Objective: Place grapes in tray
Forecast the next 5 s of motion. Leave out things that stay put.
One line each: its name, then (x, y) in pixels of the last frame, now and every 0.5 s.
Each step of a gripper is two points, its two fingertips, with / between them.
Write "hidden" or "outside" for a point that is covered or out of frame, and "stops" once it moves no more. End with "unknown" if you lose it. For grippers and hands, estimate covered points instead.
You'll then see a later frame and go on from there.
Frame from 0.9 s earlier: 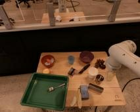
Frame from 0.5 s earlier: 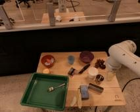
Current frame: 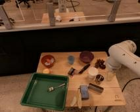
robot's right gripper: (107, 80)/(103, 65) (107, 80)/(103, 65) (107, 80)/(103, 65) (108, 78)/(104, 62) (109, 71)/(106, 56) (104, 68)/(100, 55) (103, 67)/(98, 56) (104, 69)/(100, 57) (104, 70)/(100, 60) (102, 69)/(100, 64) (99, 67)/(99, 66)

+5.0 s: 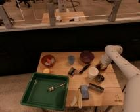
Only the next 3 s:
bunch of dark red grapes: (101, 66) (93, 67) (85, 67) (72, 73) (62, 79) (58, 87) (56, 91)
white cup: (93, 73) (88, 76) (83, 79) (82, 77) stops
robot's right gripper: (99, 67)/(99, 66) (96, 64)/(96, 64) (86, 65)/(86, 64) (72, 70)/(72, 70) (62, 77)/(61, 76) (58, 87)/(52, 85) (61, 90)/(45, 88)

